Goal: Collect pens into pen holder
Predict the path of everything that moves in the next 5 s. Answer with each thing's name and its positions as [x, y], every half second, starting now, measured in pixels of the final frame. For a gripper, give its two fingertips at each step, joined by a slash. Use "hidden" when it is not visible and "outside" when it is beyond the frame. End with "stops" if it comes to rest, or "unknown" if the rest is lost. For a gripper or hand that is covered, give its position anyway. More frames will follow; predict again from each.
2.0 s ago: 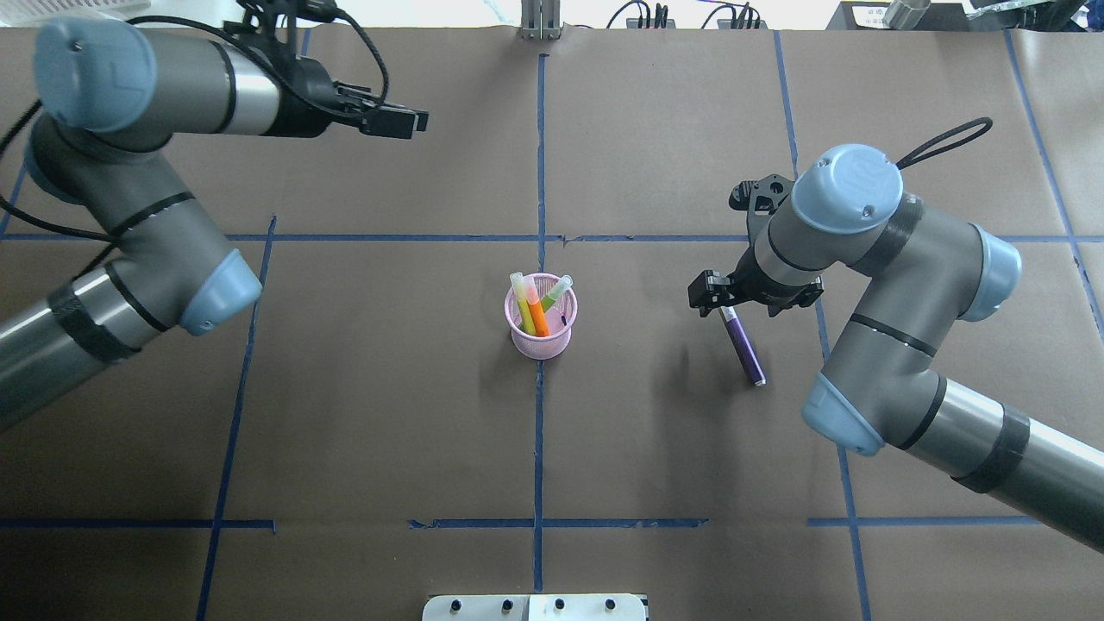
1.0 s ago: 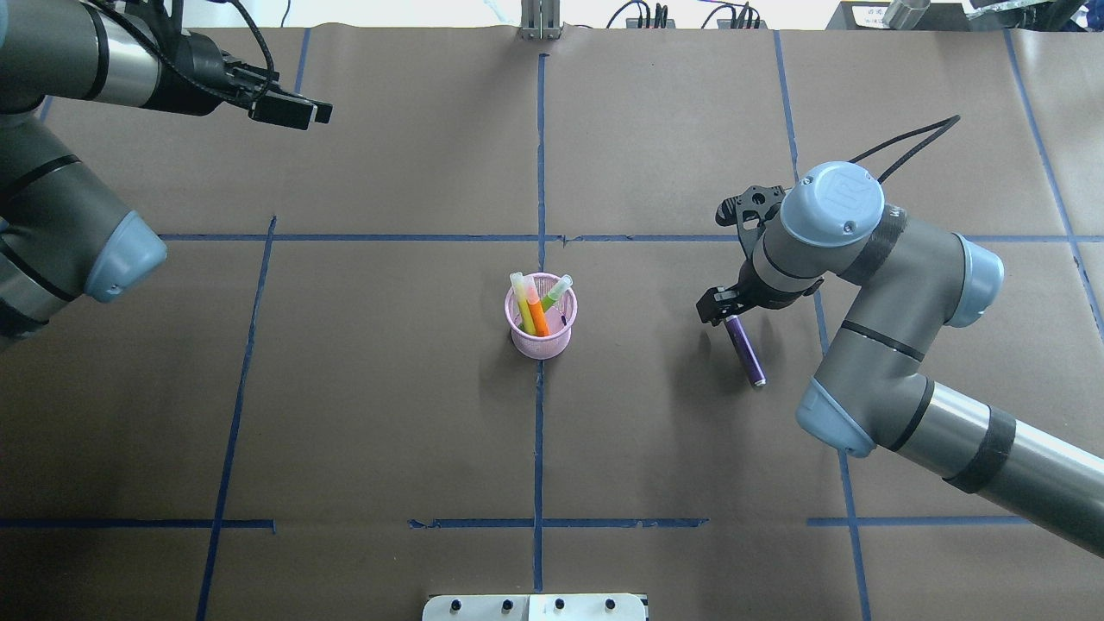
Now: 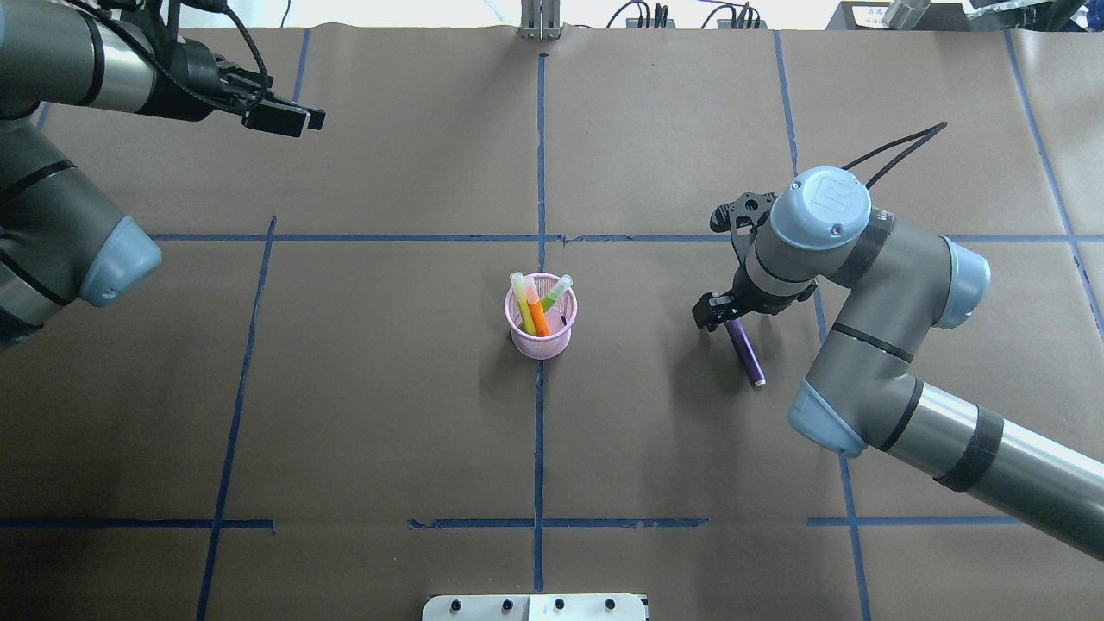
purple pen: [743, 342] [745, 343] [743, 337] [719, 304] [664, 255] [599, 237] [567, 261] [553, 279] [550, 290] hidden [549, 305]
robot's left gripper: [276, 88]/[323, 120] [275, 89]/[322, 122] [275, 89]/[322, 122] [273, 91]/[321, 124] [270, 96]/[317, 129] [264, 104]/[311, 136] [256, 115]/[303, 146] stops
robot's right gripper: [711, 325]/[767, 309] [713, 324]/[756, 312] [726, 319]/[737, 316] [705, 285]/[716, 283] [659, 223]/[671, 220] [584, 206]/[597, 204] [548, 232]/[562, 229] [547, 248]/[559, 245] [543, 266]/[555, 262] [519, 283]/[560, 271] [492, 273]/[561, 253]

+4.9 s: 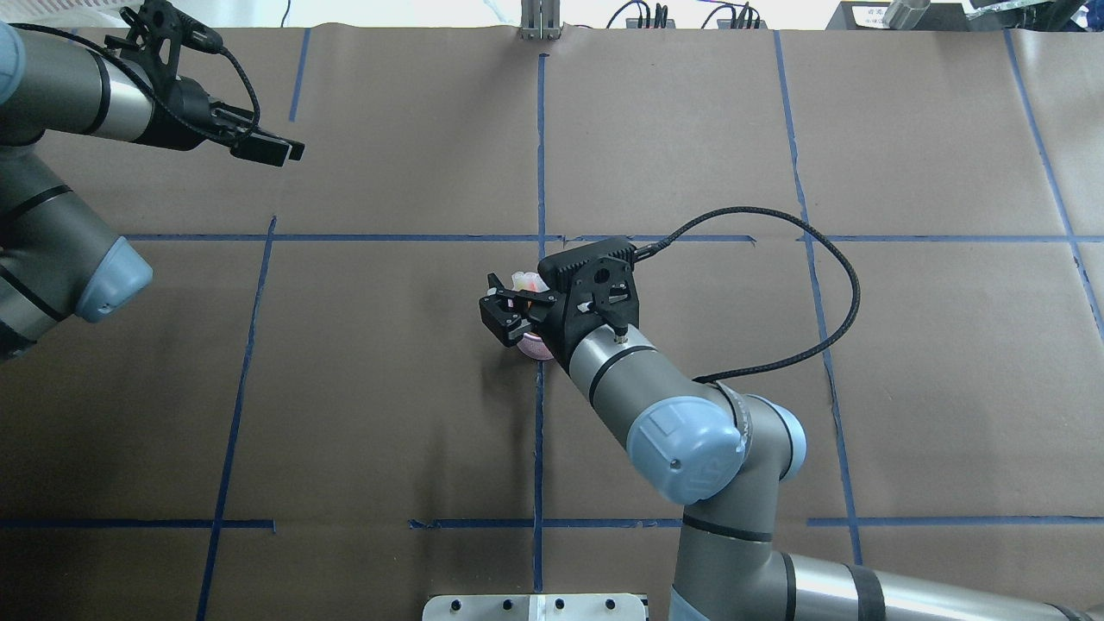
robot's left gripper: [255, 122]/[302, 152] [222, 105]/[268, 134] [126, 76]/[179, 99] outside/[20, 70] outside outside outside outside outside outside outside
robot's right gripper: [494, 278]/[563, 258] [524, 242]/[593, 223] [647, 197]/[716, 185] [839, 170]/[910, 163] [1038, 200]/[1102, 184] outside outside outside outside outside outside

